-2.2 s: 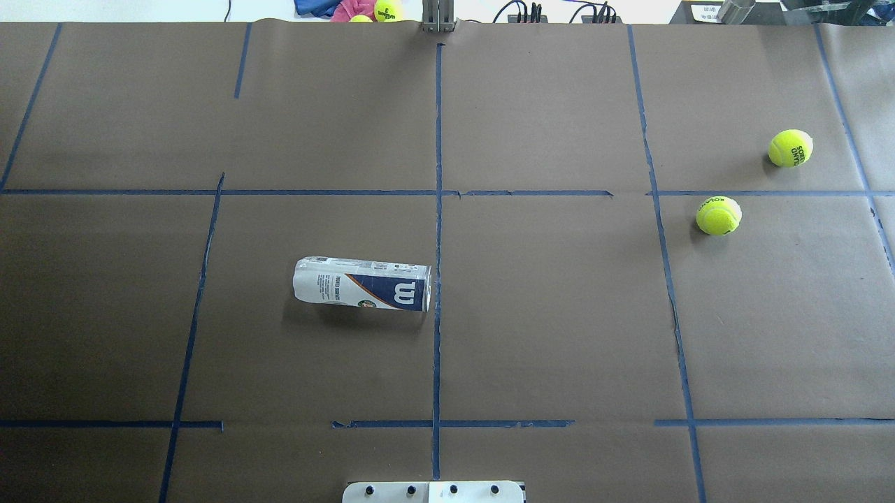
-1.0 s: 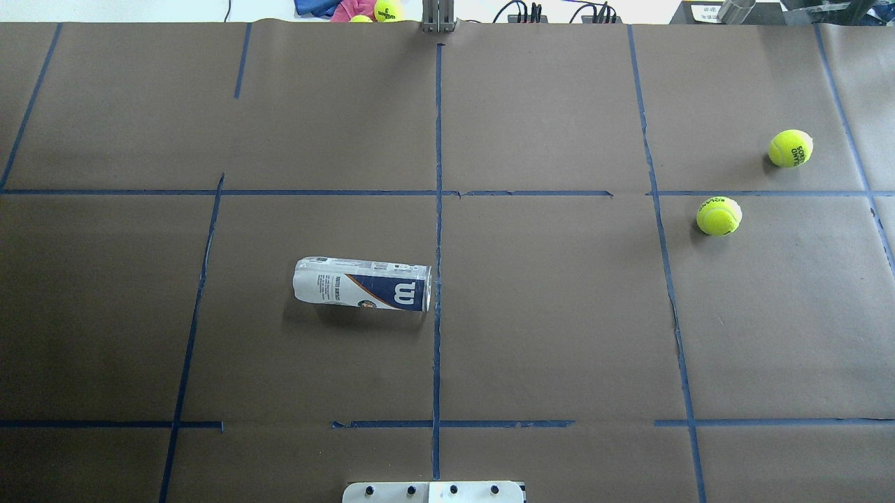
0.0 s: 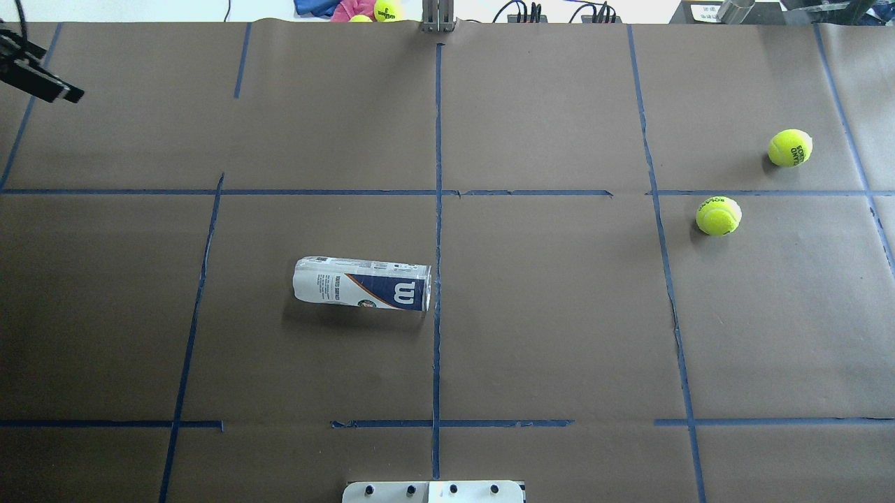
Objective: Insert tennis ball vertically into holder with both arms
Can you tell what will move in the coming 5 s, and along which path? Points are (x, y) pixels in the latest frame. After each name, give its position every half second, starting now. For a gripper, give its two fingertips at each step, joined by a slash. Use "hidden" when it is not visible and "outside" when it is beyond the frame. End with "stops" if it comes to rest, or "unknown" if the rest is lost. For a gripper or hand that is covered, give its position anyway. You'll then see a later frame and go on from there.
tennis ball can: (362, 284) (362, 284) (362, 284) (362, 284) (362, 284) (362, 284) (362, 284) (364, 282) (377, 269) (413, 226) (463, 175)
robot's left gripper: (124, 63)/(155, 103) (289, 120)/(314, 168) (370, 194)/(388, 248) (383, 230)/(387, 288) (392, 257)/(393, 313) (405, 262)/(408, 315) (406, 264)/(410, 314) (406, 269)/(409, 309) (415, 259)/(419, 294) (451, 195)/(463, 234) (493, 134)/(514, 173)

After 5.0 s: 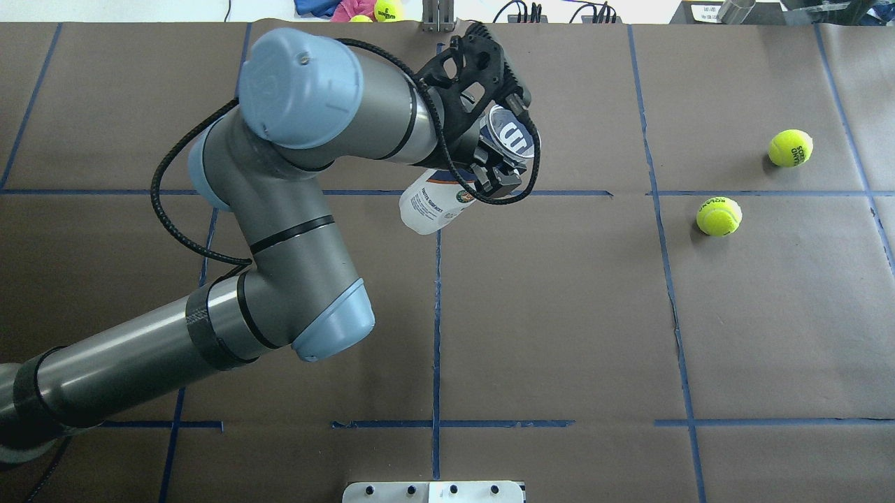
tennis ball can: (466, 172) (453, 177) (427, 186) (423, 217) (421, 231) stops
robot's left gripper: (493, 133)/(515, 173) (468, 134)/(489, 172) (438, 148)/(456, 185) (432, 182)/(450, 218) (425, 199)/(444, 238) stops
robot's right gripper: outside outside outside outside outside outside (888, 185)/outside (788, 184)/(836, 172) (727, 203)/(773, 191) (702, 212)/(746, 199) (695, 225)/(738, 212)

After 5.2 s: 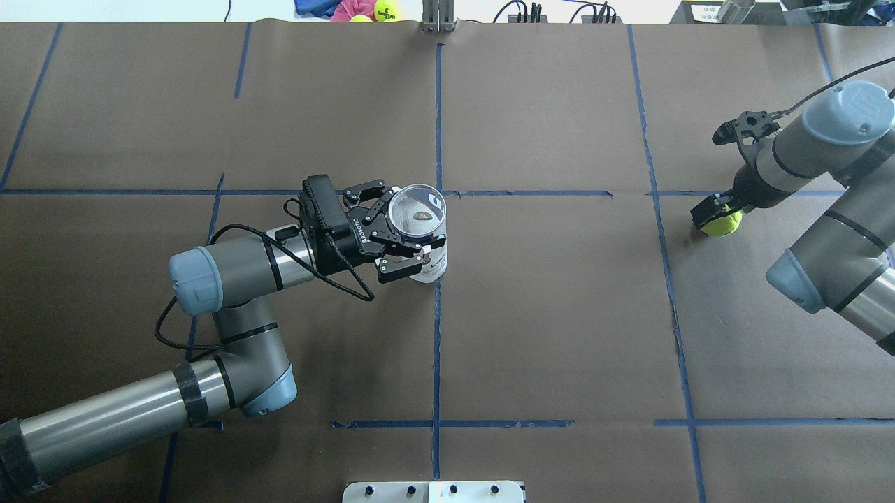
yellow tennis ball: (717, 215) (714, 210) (689, 187) (632, 172) (530, 169) (457, 173) (411, 180) (419, 230) (423, 251) stops
robot's right gripper: (694, 230)/(736, 217) (692, 228)/(726, 217) (665, 204)/(700, 195) (591, 180)/(635, 177) (479, 178)/(528, 182) (401, 166)/(451, 172) (387, 183)/(436, 187) (378, 194)/(441, 198) (385, 198)/(453, 200) (489, 171)/(552, 165) (657, 131)/(712, 111)

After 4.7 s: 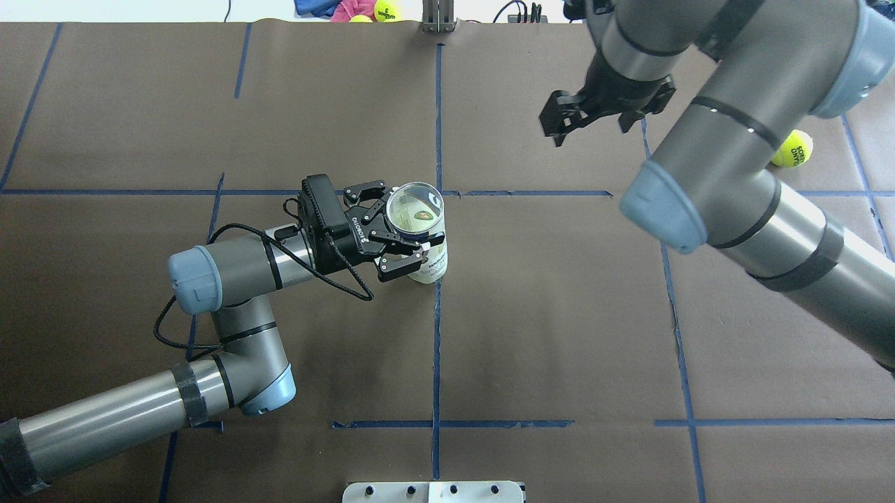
yellow tennis ball: (790, 148) (790, 148) (790, 148) (790, 146) (789, 143) (788, 140) (766, 118) (713, 103) (624, 123) (553, 148) (454, 168)
robot's right gripper: (554, 150)/(614, 138) (705, 124)/(756, 103) (765, 133)/(805, 109) (776, 155)/(814, 132) (772, 174)/(808, 150) (772, 173)/(800, 155) (747, 142)/(774, 128) (683, 123)/(717, 117) (579, 150)/(623, 150) (470, 180)/(517, 185) (407, 181)/(455, 187)

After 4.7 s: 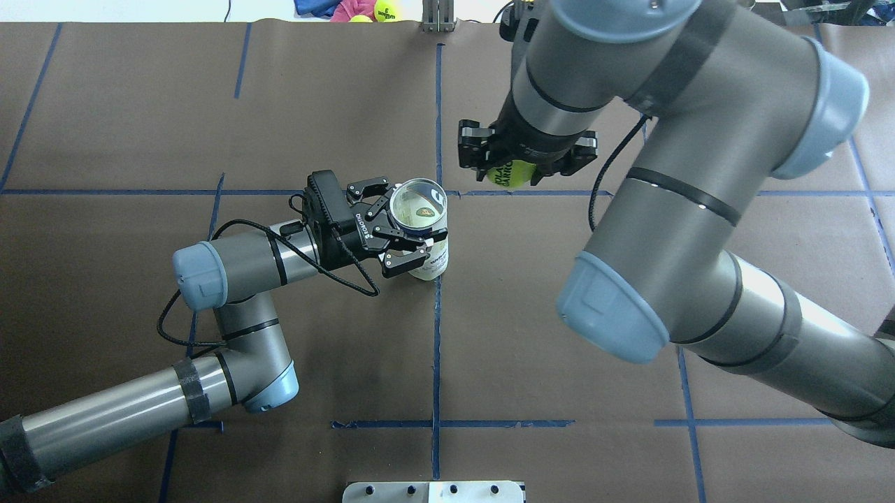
yellow tennis ball: (510, 163) (419, 170) (421, 191) (423, 211) (425, 225) stops
robot's left gripper: (426, 193)/(447, 231) (428, 193)/(450, 232) (429, 191)/(451, 231) (429, 191)/(451, 230) (427, 187)/(450, 228) (423, 171)/(450, 217) (418, 144)/(447, 194) (378, 87)/(413, 131) (290, 30)/(328, 68) (190, 32)/(233, 63) (74, 41)/(121, 70)
robot's right gripper: (438, 180)/(486, 186) (397, 182)/(444, 189) (393, 190)/(444, 197) (386, 190)/(455, 198) (432, 178)/(500, 180) (557, 128)/(621, 119) (690, 104)/(748, 85) (791, 105)/(843, 86) outside outside outside

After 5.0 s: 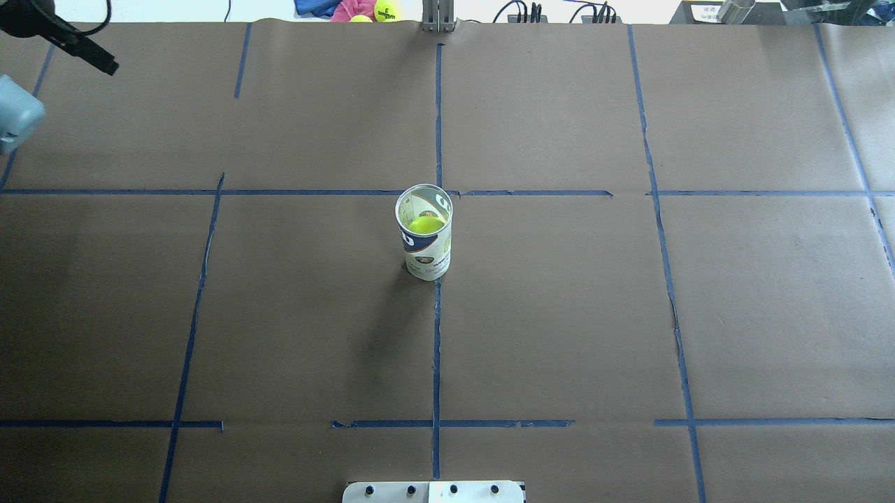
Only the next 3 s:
robot's left gripper: (66, 42)/(113, 71) outside outside outside outside outside outside

